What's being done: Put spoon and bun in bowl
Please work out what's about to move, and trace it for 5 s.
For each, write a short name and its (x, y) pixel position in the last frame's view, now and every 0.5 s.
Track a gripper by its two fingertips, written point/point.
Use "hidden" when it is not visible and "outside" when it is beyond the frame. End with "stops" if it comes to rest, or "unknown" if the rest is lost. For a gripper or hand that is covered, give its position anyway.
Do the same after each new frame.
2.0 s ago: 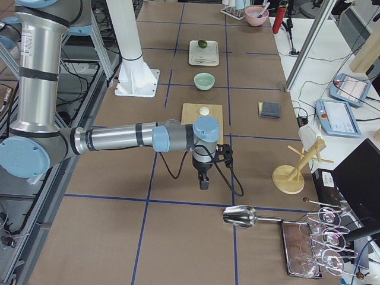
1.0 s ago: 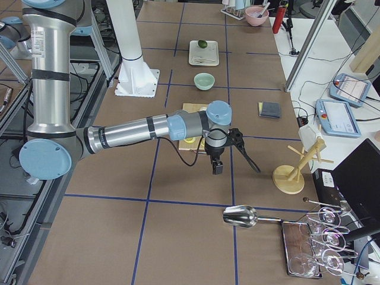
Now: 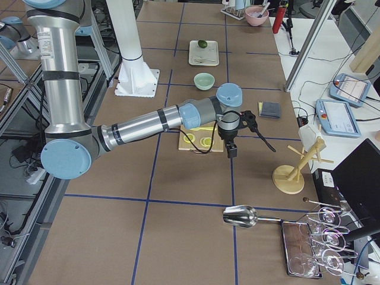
white spoon: (204, 60) (204, 60) (204, 60) (204, 60) (204, 60) (204, 60) (204, 60) (205, 60) (208, 62) (210, 73) (210, 76)
robot's left gripper: outside/(226, 4) (223, 20)/(218, 25) (213, 39)/(211, 44) (209, 52)/(209, 57) (209, 56)/(209, 61) (209, 59)/(209, 61) (208, 60)/(208, 61) (208, 57)/(208, 58) (212, 61)/(212, 61) (211, 73)/(212, 74) (207, 65)/(210, 70)

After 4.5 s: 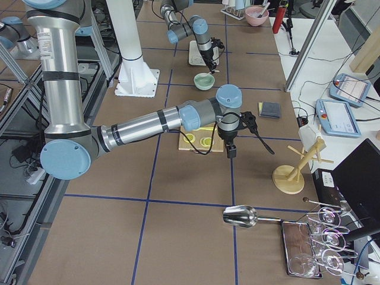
round white bun: hidden hidden hidden hidden (204, 111) (204, 111) (204, 111) (204, 111) (204, 109) (205, 91) (204, 80)
robot's left gripper: (211, 73)/(212, 74) (207, 65)/(210, 70) (217, 40)/(215, 46) (232, 4)/(227, 11) outside outside outside stops
robot's right gripper: (224, 139)/(230, 156) (224, 139)/(230, 156) (223, 125)/(230, 141) (218, 99)/(226, 113) (210, 87)/(214, 99) (203, 94)/(206, 106) (200, 104)/(203, 114) (200, 107)/(203, 116) (201, 108)/(202, 112) (203, 92)/(203, 93) (202, 77)/(202, 78)

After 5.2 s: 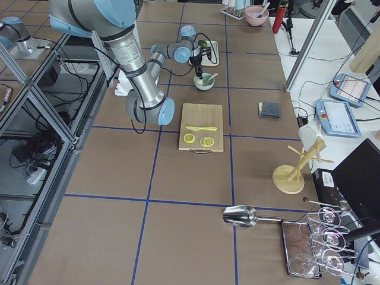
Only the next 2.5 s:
robot's right gripper: (201, 75)/(201, 79) (205, 73)/(206, 82) (222, 87)/(227, 98) (230, 123)/(238, 137) (208, 168)/(212, 187) (202, 176)/(204, 196)

